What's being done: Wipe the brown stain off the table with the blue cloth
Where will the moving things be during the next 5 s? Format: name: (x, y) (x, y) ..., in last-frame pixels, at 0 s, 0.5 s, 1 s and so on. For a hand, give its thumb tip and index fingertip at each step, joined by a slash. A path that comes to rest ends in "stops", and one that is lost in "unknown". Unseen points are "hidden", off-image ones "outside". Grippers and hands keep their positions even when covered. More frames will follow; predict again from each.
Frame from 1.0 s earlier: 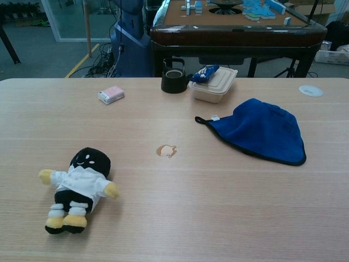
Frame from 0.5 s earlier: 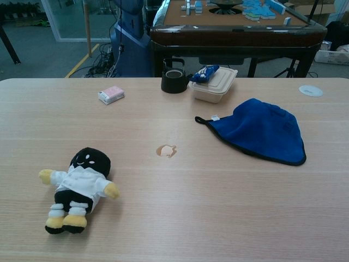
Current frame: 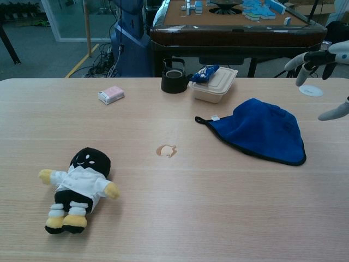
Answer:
blue cloth: (263, 132) (263, 132) (262, 134) (254, 128) (227, 114) (170, 129) (157, 153) (163, 146) (170, 144) (155, 162) (164, 156)
five-fingered robot hand: (319, 118)/(285, 68) (283, 130)/(256, 91) (280, 140)/(254, 104) (260, 124)/(251, 106) (222, 102)/(218, 86) (164, 117)/(160, 100) (155, 146)/(149, 131) (168, 145)/(161, 131) (175, 142)/(169, 128) (160, 161)/(153, 146) (171, 157)/(164, 142)

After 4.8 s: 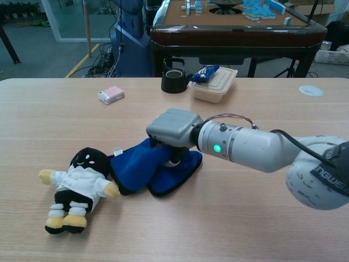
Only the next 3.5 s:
blue cloth: (154, 165) (178, 143) (166, 165) (164, 173) (191, 144) (211, 124) (215, 121) (215, 121)
five-fingered robot hand: (161, 164)/(153, 149) (186, 146)/(179, 131) (173, 171)/(164, 154) (175, 172)/(166, 157) (199, 138)/(192, 123) (218, 120)/(210, 101) (232, 108)/(215, 73) (304, 87)/(284, 46)

